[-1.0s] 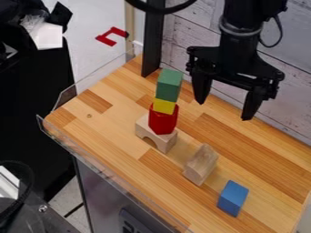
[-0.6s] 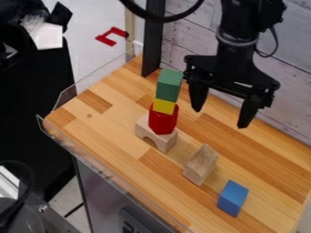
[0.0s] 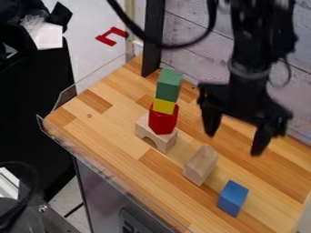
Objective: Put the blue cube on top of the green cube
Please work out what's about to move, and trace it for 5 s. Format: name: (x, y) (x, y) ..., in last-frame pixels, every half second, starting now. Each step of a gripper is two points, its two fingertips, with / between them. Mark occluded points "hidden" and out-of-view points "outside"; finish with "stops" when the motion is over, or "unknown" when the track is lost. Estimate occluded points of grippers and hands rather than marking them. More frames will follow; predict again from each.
blue cube: (233, 198) (233, 198) (233, 198) (233, 198) (233, 198) (233, 198) (232, 198) (231, 197) (234, 165) (222, 88) (203, 49)
black robot gripper: (210, 136)/(255, 156) (212, 160)/(256, 179) (224, 169)/(268, 190) (224, 179)/(268, 201) (221, 185)/(264, 207) (218, 189)/(260, 210) (215, 191)/(250, 208) (216, 193)/(245, 206) (220, 161)/(249, 173) (207, 87)/(238, 93) (187, 48)/(218, 53)

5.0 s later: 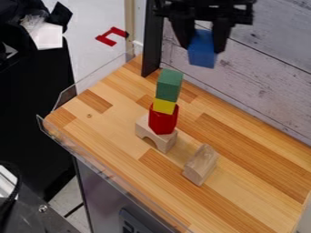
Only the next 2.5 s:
blue cube: (203, 49) (187, 55) (176, 61) (174, 65) stops
black robot gripper: (187, 48)/(218, 53) (171, 54)/(201, 58) (162, 59)/(190, 64) (160, 63)/(189, 69) (160, 62)/(193, 67) (157, 59)/(201, 64)

